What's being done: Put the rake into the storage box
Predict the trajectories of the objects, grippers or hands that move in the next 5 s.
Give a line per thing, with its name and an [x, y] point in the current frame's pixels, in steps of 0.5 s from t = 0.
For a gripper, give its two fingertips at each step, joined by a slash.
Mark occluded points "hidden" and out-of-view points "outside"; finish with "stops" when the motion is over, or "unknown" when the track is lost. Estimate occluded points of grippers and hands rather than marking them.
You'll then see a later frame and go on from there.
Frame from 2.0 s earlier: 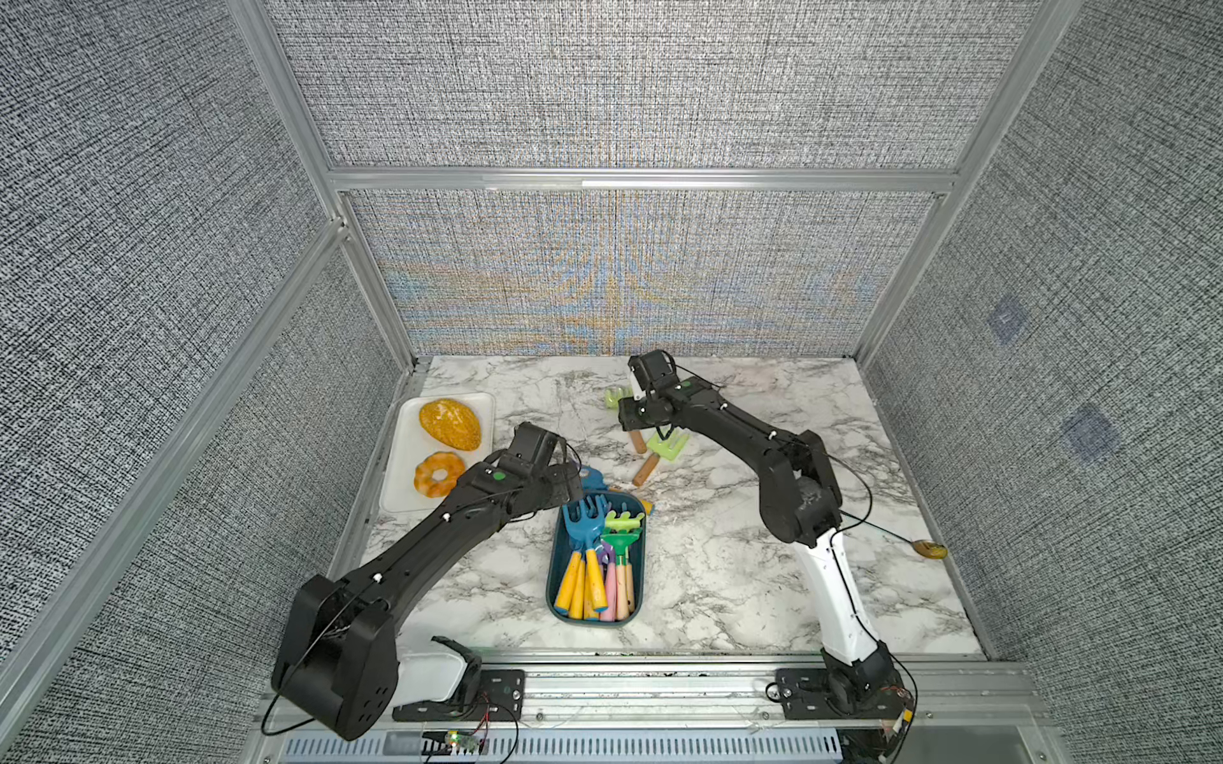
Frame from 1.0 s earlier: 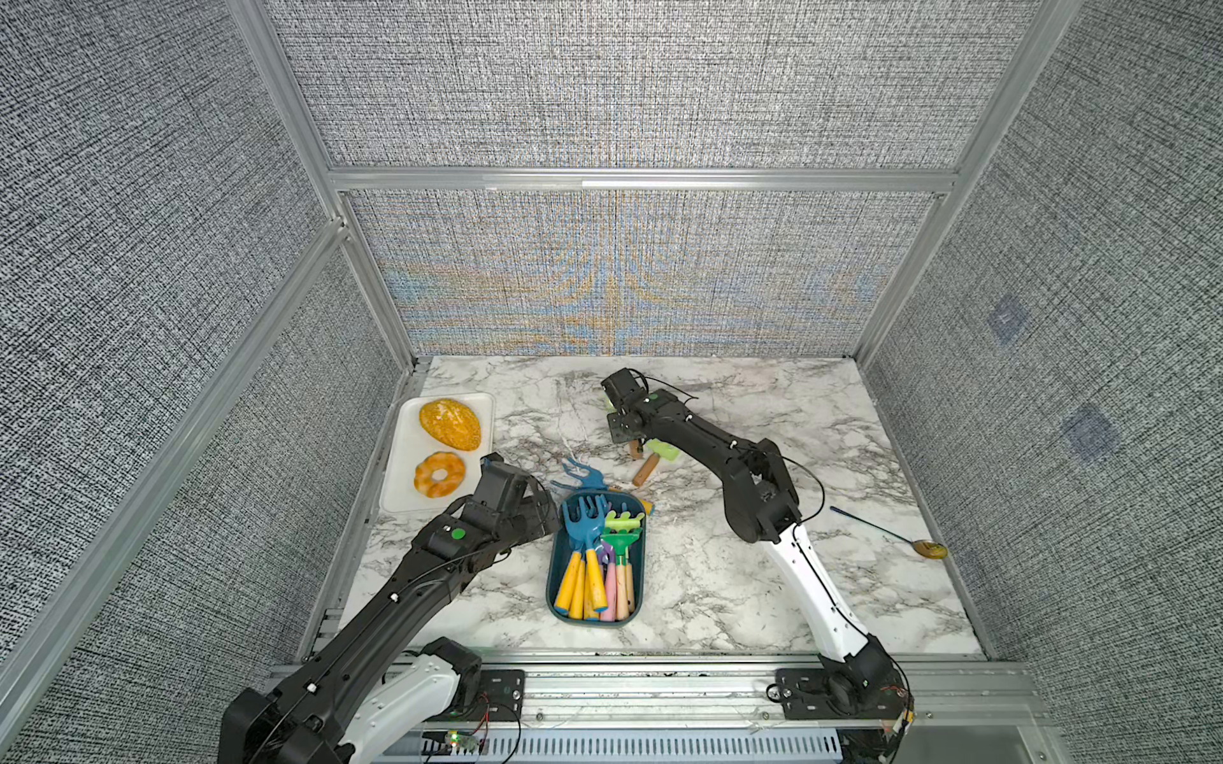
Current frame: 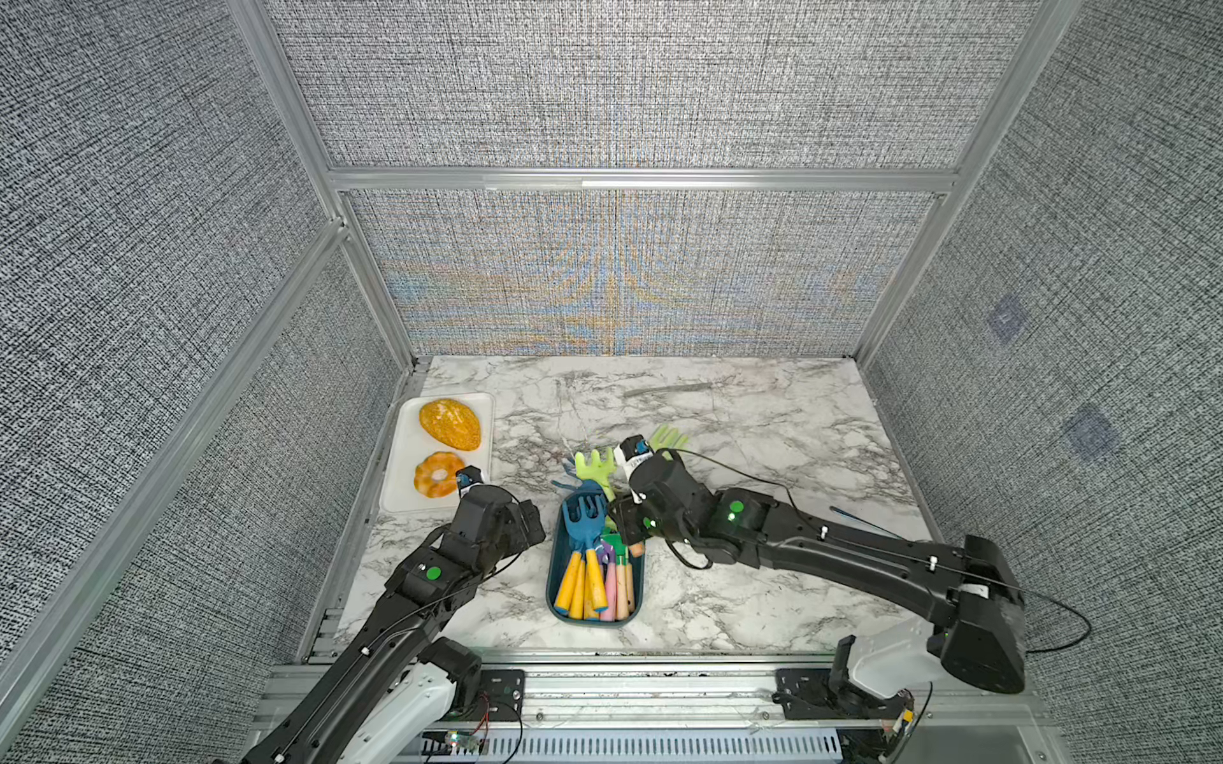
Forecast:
light green rake with wooden handle: [611, 500] [616, 543] [615, 556] stops
light green fork with wooden handle: [659, 455] [659, 455] [659, 455] [659, 455] [659, 455] [659, 455] [659, 455] [659, 455] [661, 452] [667, 438] [629, 455]
robot's left gripper: [489, 529]/[536, 511] [495, 525]/[542, 508] [497, 524]/[543, 507] [498, 526]/[545, 510] [511, 516]/[557, 500] [556, 467]/[599, 458] [623, 451]/[659, 454] [642, 460]/[665, 467] [650, 462]/[660, 466] [661, 439]/[672, 443] [608, 470]/[621, 473]
robot's right gripper: [607, 508]/[618, 504] [613, 556]/[625, 554] [606, 561]/[618, 560] [603, 562]/[622, 560] [614, 529]/[643, 527] [663, 475]/[699, 477] [710, 469]/[752, 477] [723, 476]/[763, 485] [724, 479]/[762, 488] [729, 479]/[767, 488] [733, 487]/[772, 496]

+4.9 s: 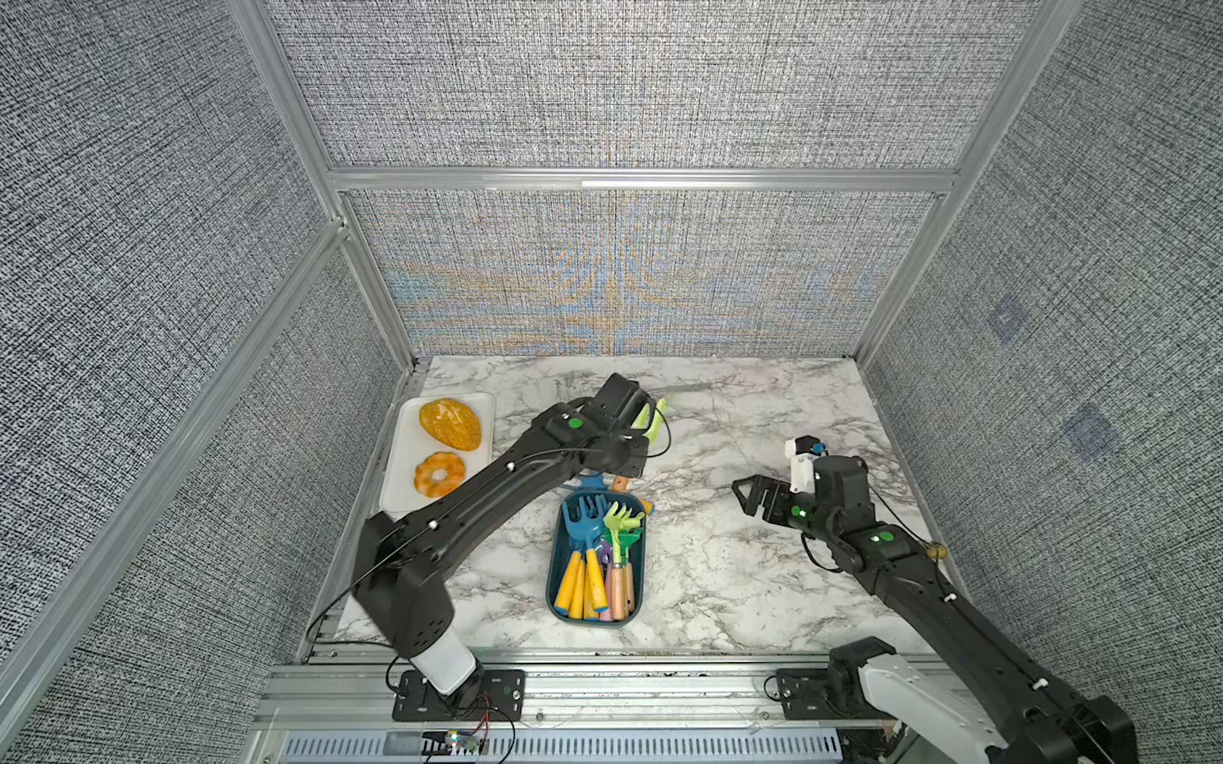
light green fork with wooden handle: [642, 441] [575, 508] [573, 539] [579, 547] [580, 553] [578, 552] stops
blue rake with yellow handle: [602, 485] [602, 485] [602, 485] [602, 485] [602, 485] [602, 485] [600, 484] [599, 472] [625, 447] [648, 453] [652, 455]
robot's left gripper: [624, 456]/[637, 459] [563, 528]/[577, 529] [564, 558]/[576, 558] [577, 564]/[589, 564] [574, 567]/[594, 567] [556, 559]/[583, 559] [509, 559]/[547, 552] [501, 566]/[538, 555] [502, 566]/[539, 554] [504, 557]/[540, 545] [495, 541]/[531, 525]
robot's right gripper: [733, 485]/[772, 494] [730, 496]/[767, 506] [721, 499]/[758, 509] [715, 500]/[751, 509] [699, 502]/[736, 509] [660, 503]/[686, 500] [640, 502]/[665, 494] [630, 499]/[654, 489] [654, 488]/[665, 485] [666, 492]/[691, 485] [652, 468]/[676, 461]

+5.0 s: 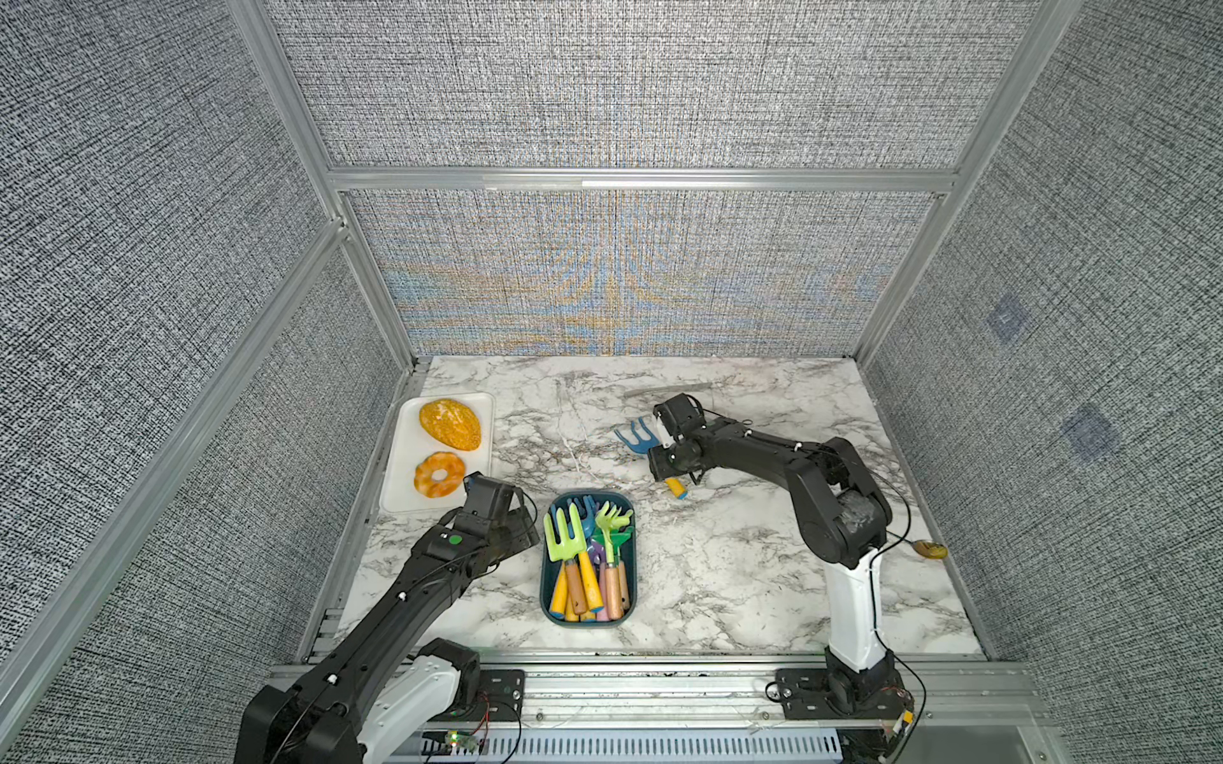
light green rake with wooden handle: [611, 560] [611, 560] [611, 560] [621, 555] [639, 548] stops
light green fork with wooden handle: [569, 556] [569, 556] [569, 556] [579, 559] [597, 554] stops
blue rake with yellow handle: [652, 455] [675, 468] [691, 456] [683, 468] [657, 503] [630, 532] [617, 542] stops
dark teal storage box: [589, 558] [589, 558] [589, 558] [600, 558] [618, 551] stops
robot's left gripper: [495, 541]/[531, 525] [511, 555]/[525, 546] [525, 582]/[533, 576] [546, 580]/[553, 575] [572, 560]/[579, 557] [547, 551]/[557, 545] [529, 555]/[544, 548] [528, 556]/[543, 548] [532, 559]/[547, 552] [517, 537]/[554, 521] [492, 491]/[543, 477]
robot's right gripper: [652, 468]/[676, 461] [678, 475]/[684, 473] [691, 467]/[699, 466] [682, 480]/[690, 478] [659, 517]/[666, 513] [628, 550]/[636, 546] [606, 553]/[616, 549] [609, 553]/[621, 549] [608, 548]/[626, 542] [598, 524]/[646, 508] [629, 478]/[680, 458]

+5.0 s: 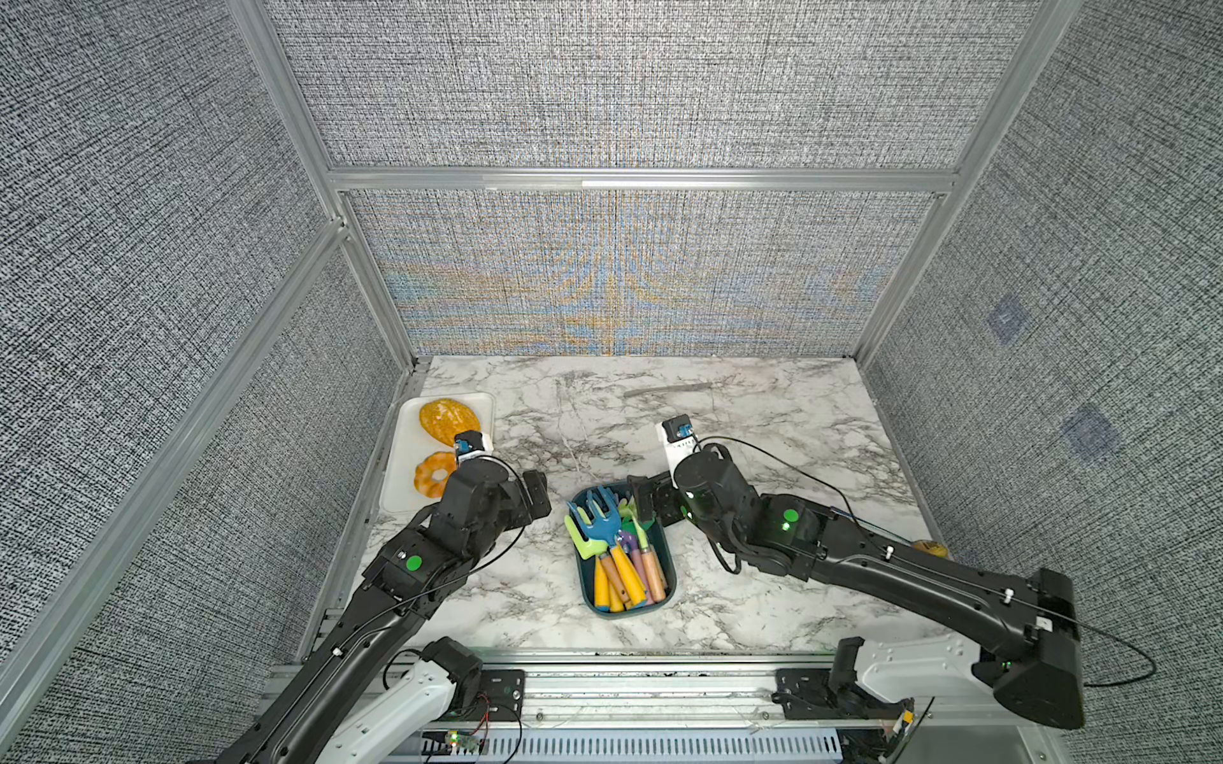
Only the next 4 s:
robot's left gripper: [492, 491]/[543, 477] [496, 457]/[551, 446] [483, 453]/[536, 442] [452, 460]/[503, 451] [439, 463]/[489, 453] [437, 465]/[485, 457] [452, 459]/[498, 456] stops
robot's right gripper: [629, 478]/[680, 458] [666, 441]/[715, 426] [753, 417]/[800, 419] [786, 445]/[835, 451] [799, 467]/[851, 475] [790, 466]/[840, 472] [779, 459]/[828, 459] stops

